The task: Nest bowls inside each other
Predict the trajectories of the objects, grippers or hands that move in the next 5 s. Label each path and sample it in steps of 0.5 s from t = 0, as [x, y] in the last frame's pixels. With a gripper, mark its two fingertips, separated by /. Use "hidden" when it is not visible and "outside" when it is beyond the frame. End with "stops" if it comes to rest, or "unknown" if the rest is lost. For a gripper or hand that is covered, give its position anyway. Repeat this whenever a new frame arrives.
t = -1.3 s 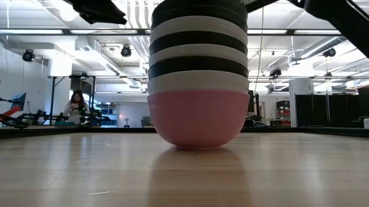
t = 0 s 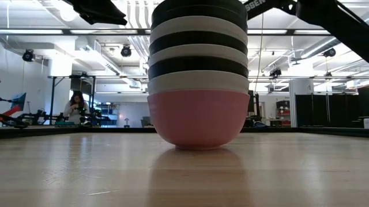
pale pink bowl: hidden hidden hidden [238, 2] hidden hidden hidden hidden [199, 3] [198, 6] [201, 11]
left gripper: [127, 23]/[126, 15] [127, 23]/[126, 15] [127, 23]/[126, 15] [127, 24]/[126, 16] [129, 29]/[128, 22] [131, 34]/[129, 29] [129, 34]/[127, 29] [127, 33]/[125, 29] stops
right gripper: [199, 55]/[195, 47] outside outside outside outside outside outside outside outside outside [246, 6]/[238, 0]

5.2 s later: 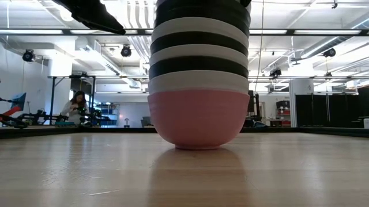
left gripper: [126, 33]/[123, 29] [126, 32]/[124, 27] [127, 31]/[124, 26] outside outside outside outside outside [82, 5]/[79, 4] [88, 25]/[86, 21] [90, 31]/[88, 27]
right gripper: [246, 6]/[238, 0] outside outside outside outside outside outside outside outside [295, 15]/[297, 11] [289, 42]/[291, 39]

